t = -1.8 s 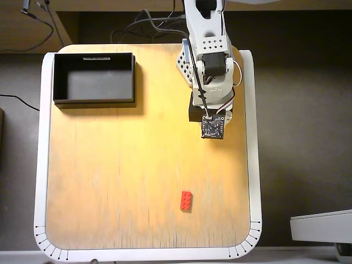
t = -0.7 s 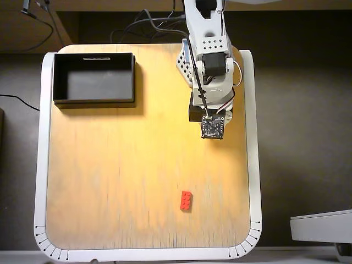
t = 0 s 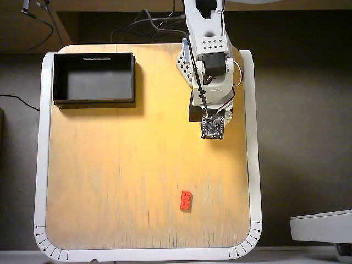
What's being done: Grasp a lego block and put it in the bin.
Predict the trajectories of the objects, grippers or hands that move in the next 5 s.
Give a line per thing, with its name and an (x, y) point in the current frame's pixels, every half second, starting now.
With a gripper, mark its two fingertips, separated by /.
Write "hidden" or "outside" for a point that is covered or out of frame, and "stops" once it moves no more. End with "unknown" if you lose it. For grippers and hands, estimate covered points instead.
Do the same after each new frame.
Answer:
gripper: (247, 182)/(246, 182) (247, 182)/(246, 182) (247, 182)/(246, 182) (252, 181)/(252, 181) (235, 189)/(235, 189) (228, 214)/(228, 214) (205, 251)/(205, 251) outside outside outside outside

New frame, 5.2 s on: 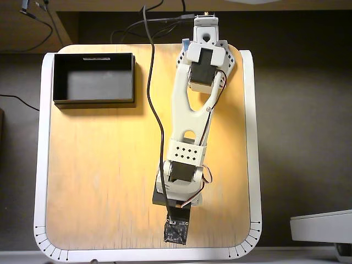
red lego brick: hidden hidden hidden (181, 200) (181, 200) hidden hidden hidden (88, 64) (90, 67) hidden
gripper: outside outside outside outside outside outside (55, 189)/(56, 188) outside outside outside (3, 114)/(8, 114)

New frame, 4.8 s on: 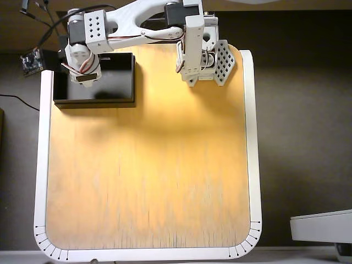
gripper: outside/(0, 106) (13, 117)/(17, 116) (11, 106)/(21, 106) outside/(18, 82) (7, 113)/(36, 113) (99, 220)/(99, 218) (202, 232)/(201, 232) (250, 192)/(250, 192) (241, 184)/(241, 184) (235, 183)/(235, 183) (234, 184)/(234, 184)

